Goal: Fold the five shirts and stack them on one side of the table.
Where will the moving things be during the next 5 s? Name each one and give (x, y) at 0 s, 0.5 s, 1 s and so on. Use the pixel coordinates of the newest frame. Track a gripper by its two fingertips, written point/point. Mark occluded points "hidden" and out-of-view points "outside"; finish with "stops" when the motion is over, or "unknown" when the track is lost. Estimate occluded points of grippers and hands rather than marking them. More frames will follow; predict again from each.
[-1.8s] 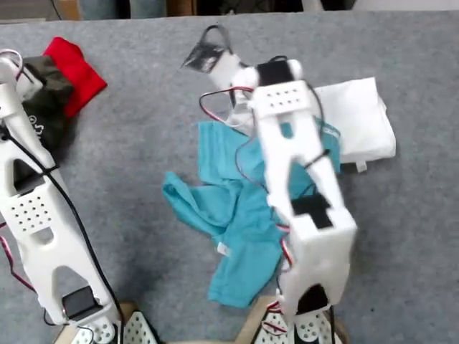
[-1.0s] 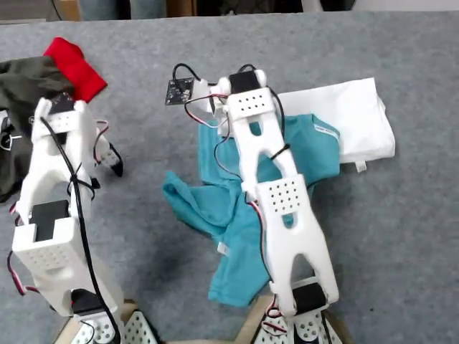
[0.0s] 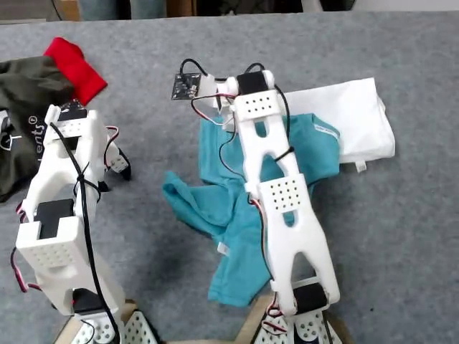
teal shirt: (252, 196) (252, 196) (253, 191) (259, 169) (270, 146) (277, 145) (284, 143) (288, 142) (288, 143) (288, 143) (290, 138)
left gripper: (128, 179)/(108, 191) (129, 180)/(108, 191) (130, 181)/(110, 191) (143, 182)/(121, 190) (174, 185)/(149, 189) (212, 191)/(187, 191) (251, 197)/(225, 194) (276, 205)/(251, 198) (281, 217)/(259, 206) (269, 213)/(262, 208) (258, 193)/(252, 190)
right gripper: (239, 132)/(239, 138) (239, 132)/(239, 138) (239, 112)/(239, 118) (272, 51)/(270, 57) (330, 10)/(326, 15) (357, 20)/(352, 26) (383, 31)/(378, 36) (399, 37)/(393, 42) (399, 37)/(393, 42) (399, 37)/(393, 42) (395, 38)/(389, 42)

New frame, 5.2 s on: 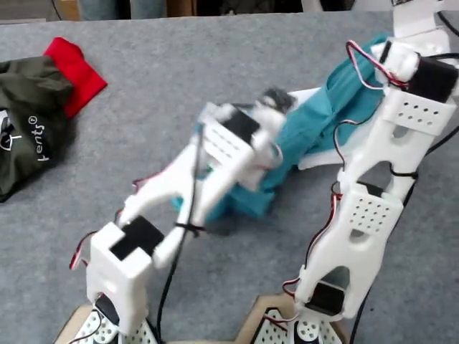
teal shirt: (290, 136) (288, 106) (283, 123) (178, 142) (61, 215) (40, 228) (38, 231) (35, 231) (50, 222) (72, 215) (76, 214)
left gripper: (254, 185)/(248, 182) (219, 142)/(213, 144) (179, 133)/(174, 138) (20, 93)/(11, 96) (26, 122)/(17, 125) (0, 212)/(0, 216) (0, 222)/(0, 226) (0, 222)/(0, 226) (0, 218)/(0, 222) (11, 206)/(7, 210) (15, 203)/(9, 206)
right gripper: (393, 38)/(387, 42) (400, 9)/(393, 12) (409, 4)/(401, 6) (458, 3)/(449, 9) (330, 34)/(316, 40) (148, 185)/(146, 201) (87, 225)/(90, 242) (79, 244)/(81, 252) (99, 216)/(100, 223) (196, 144)/(190, 154) (141, 171)/(138, 188)

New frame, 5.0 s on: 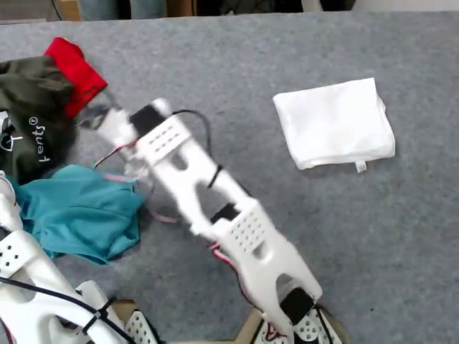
teal shirt: (76, 214) (72, 223) (127, 162) (153, 147) stops
left gripper: (15, 203)/(9, 206) (15, 204)/(9, 208) (32, 164)/(27, 167) (51, 158)/(45, 160) (48, 160)/(42, 162) stops
right gripper: (141, 171)/(138, 188) (113, 213)/(113, 219) (188, 139)/(186, 145) (243, 110)/(231, 119) (244, 121)/(227, 129) (214, 177)/(201, 187) (198, 182)/(186, 195) (190, 180)/(179, 193) (189, 187)/(181, 196) (188, 194)/(184, 199) (193, 191)/(189, 195)

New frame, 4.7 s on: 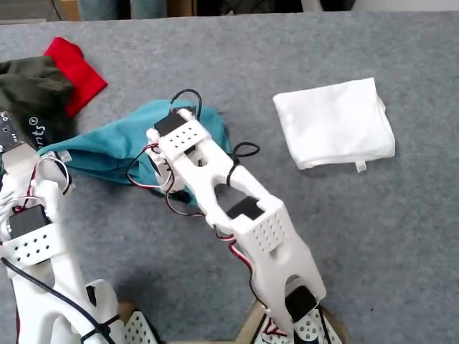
teal shirt: (153, 147) (153, 146) (153, 145) (184, 123) (222, 97) (208, 161) (206, 156) (204, 152) (202, 147) (200, 150) (199, 152)
left gripper: (48, 162)/(42, 164) (48, 162)/(42, 164) (48, 162)/(42, 164) (32, 136)/(25, 138) (11, 102)/(4, 105) (52, 108)/(44, 111) (71, 129)/(64, 131) (90, 149)/(84, 151) (109, 169)/(103, 171) (106, 179)/(100, 180) (106, 183)/(100, 185)
right gripper: (188, 196)/(184, 200) (196, 188)/(192, 191) (205, 179)/(201, 183) (290, 108)/(284, 112) (394, 21)/(385, 26) (327, 6)/(318, 10) (317, 43)/(309, 47) (306, 80)/(299, 83) (296, 117)/(289, 120) (293, 168)/(287, 171) (288, 194)/(282, 197)

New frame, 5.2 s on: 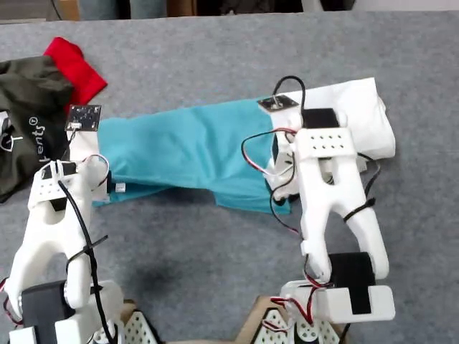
teal shirt: (199, 152) (198, 156) (196, 158) (194, 159) (194, 159) (194, 159) (194, 159) (193, 159) (192, 158) (190, 156) (184, 150)
left gripper: (106, 183)/(100, 185) (97, 182)/(81, 180) (90, 164)/(69, 162) (95, 137)/(75, 139) (98, 127)/(77, 130) (93, 128)/(72, 131) (103, 155)/(82, 158) (110, 171)/(90, 174) (117, 179)/(96, 182) (123, 186)/(103, 191) (123, 186)/(103, 191)
right gripper: (286, 201)/(280, 204) (298, 177)/(283, 181) (292, 144)/(272, 150) (271, 121)/(251, 126) (272, 115)/(252, 121) (275, 113)/(260, 125) (265, 170)/(261, 190) (258, 216)/(258, 235) (261, 208)/(260, 220) (262, 195)/(260, 201) (254, 162)/(252, 168)

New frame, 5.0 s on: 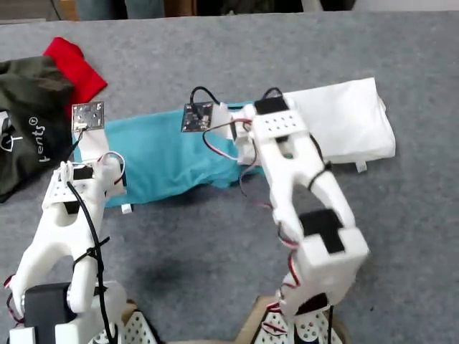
teal shirt: (184, 150) (182, 149) (182, 149) (182, 149) (182, 149) (182, 149) (182, 149) (181, 149) (177, 149) (167, 148) (148, 145)
left gripper: (123, 186)/(103, 191) (123, 186)/(103, 191) (123, 186)/(103, 191) (123, 186)/(103, 191) (123, 186)/(103, 191) (123, 186)/(103, 191) (117, 180)/(96, 186) (91, 156)/(68, 169) (89, 166)/(70, 172) (83, 161)/(70, 163) (72, 132)/(65, 134)
right gripper: (254, 162)/(252, 168) (239, 136)/(237, 143) (234, 140)/(227, 149) (228, 138)/(216, 149) (230, 110)/(215, 121) (236, 133)/(220, 144) (233, 137)/(216, 147) (250, 109)/(233, 117) (261, 104)/(244, 113) (296, 95)/(278, 102) (367, 80)/(346, 82)

